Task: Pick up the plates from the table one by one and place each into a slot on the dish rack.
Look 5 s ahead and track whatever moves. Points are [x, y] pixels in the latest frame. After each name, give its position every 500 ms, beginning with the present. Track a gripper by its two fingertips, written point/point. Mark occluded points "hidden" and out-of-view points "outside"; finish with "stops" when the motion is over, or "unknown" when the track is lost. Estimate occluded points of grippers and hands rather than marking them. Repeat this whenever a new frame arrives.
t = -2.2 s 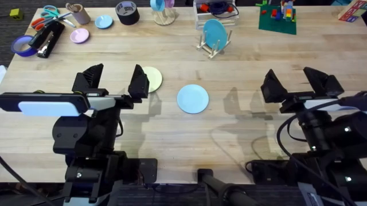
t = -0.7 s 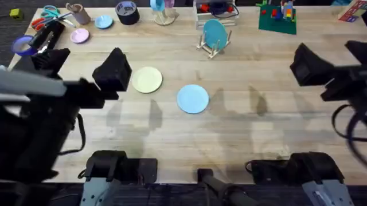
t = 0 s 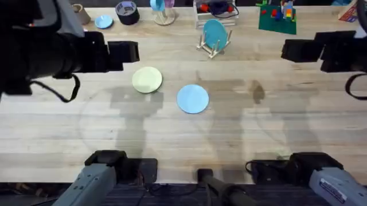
robot's left gripper: [90, 53]/[127, 51] [97, 56]/[132, 54] [115, 54]/[115, 54] [122, 56]/[122, 56] [130, 64]/[130, 64] [135, 71]/[135, 71] [138, 76]/[138, 76] stops
robot's right gripper: [288, 48]/[326, 47] [284, 52]/[320, 51] [284, 52]/[320, 51] [283, 52]/[319, 51] [283, 52]/[319, 51] [283, 52]/[319, 51] [283, 52]/[319, 51] [283, 52]/[319, 51] [283, 52]/[319, 51] [272, 59]/[305, 59] [246, 56]/[272, 61]

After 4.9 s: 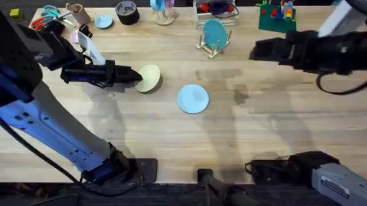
pale yellow-green plate: [147, 78] [149, 78] [149, 78] [149, 78] [149, 78] [148, 78] [149, 76] [151, 74] [161, 58] [191, 39] [226, 20]
robot's left gripper: [140, 76]/[140, 76] [142, 77]/[142, 77] [142, 76]/[142, 76] [142, 76]/[142, 76] [142, 76]/[142, 76] [142, 76]/[142, 76] [141, 76]/[141, 76] [140, 77]/[140, 77] [124, 58]/[124, 58] [135, 50]/[135, 50] [161, 46]/[161, 46]
robot's right gripper: [254, 56]/[281, 62] [215, 54]/[239, 61] [179, 55]/[202, 63] [153, 65]/[174, 72] [143, 71]/[163, 80] [144, 77]/[156, 81] [154, 78]/[154, 78] [155, 76]/[155, 76] [168, 57]/[168, 57] [203, 39]/[203, 39] [237, 17]/[237, 17]

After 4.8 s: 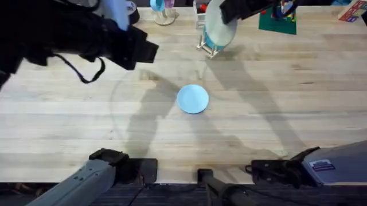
pale yellow-green plate: [221, 22] [235, 18] [234, 16] [235, 6] [236, 0] [236, 0] [232, 1] [223, 11] [218, 20] [215, 26] [214, 30]
robot's left gripper: [152, 49]/[152, 49] [163, 40]/[166, 42] [148, 29]/[180, 48] stops
robot's right gripper: [228, 20]/[228, 20] [242, 16]/[242, 16] [242, 16]/[242, 16] outside outside outside outside [228, 8]/[228, 8] [223, 17]/[223, 17] [219, 23]/[219, 23] [218, 27]/[218, 27]

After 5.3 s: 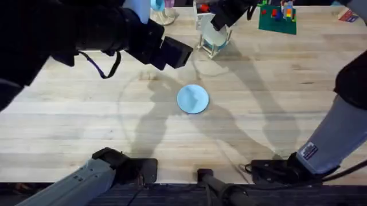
pale yellow-green plate: [214, 30] [211, 38] stops
robot's left gripper: [149, 27]/[181, 46] [149, 27]/[181, 46] [149, 27]/[181, 46] [149, 27]/[181, 46] [149, 27]/[181, 47] [148, 28]/[180, 48] [147, 36]/[178, 55] [157, 50]/[169, 56] [162, 61]/[162, 61] [166, 61]/[166, 62] [172, 71]/[172, 71]
robot's right gripper: [218, 27]/[218, 27] [217, 28]/[219, 25] [217, 28]/[219, 25] [221, 20]/[232, 10] [230, 21]/outside [244, 32]/[272, 9] [255, 54]/[285, 32] [256, 56]/[286, 36] stops

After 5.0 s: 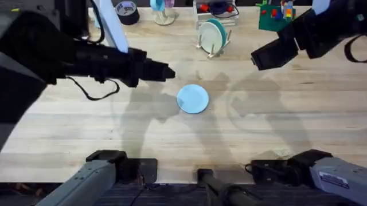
robot's left gripper: [172, 71]/[172, 71] [176, 81]/[176, 81] [177, 84]/[177, 84] [180, 86]/[180, 86] [181, 91]/[181, 91] [183, 95]/[183, 95] stops
robot's right gripper: [256, 58]/[286, 37] [256, 58]/[286, 37] [256, 58]/[286, 37] [256, 58]/[286, 37] [256, 58]/[286, 37] [256, 58]/[286, 37] [256, 58]/[286, 37] [256, 58]/[286, 37] [256, 58]/[286, 37] [256, 58]/[286, 37] [247, 68]/[275, 56]

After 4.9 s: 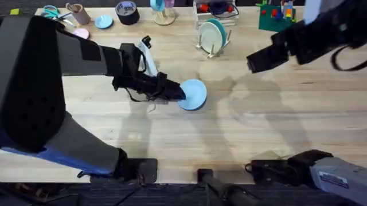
light blue plate: [192, 95] [192, 95] [192, 95] [192, 95] [192, 95] [191, 95] [191, 94] [190, 93] [211, 72] [238, 46] [256, 29]
robot's left gripper: [183, 96]/[183, 96] [183, 96]/[183, 96] [183, 96]/[183, 96] [183, 96]/[183, 96] [183, 96]/[183, 96] [183, 96]/[183, 96] [183, 96]/[183, 96] [181, 96]/[181, 96] [172, 75]/[172, 75] [157, 50]/[157, 50] [167, 48]/[167, 48]
robot's right gripper: [252, 64]/[282, 50] [230, 72]/[253, 67] [216, 80]/[235, 80] [205, 84]/[221, 86] [191, 88]/[207, 91] [188, 92]/[198, 93] [194, 92]/[194, 92] [193, 92]/[193, 92] [204, 75]/[204, 75] [234, 48]/[234, 48] [270, 18]/[270, 18]

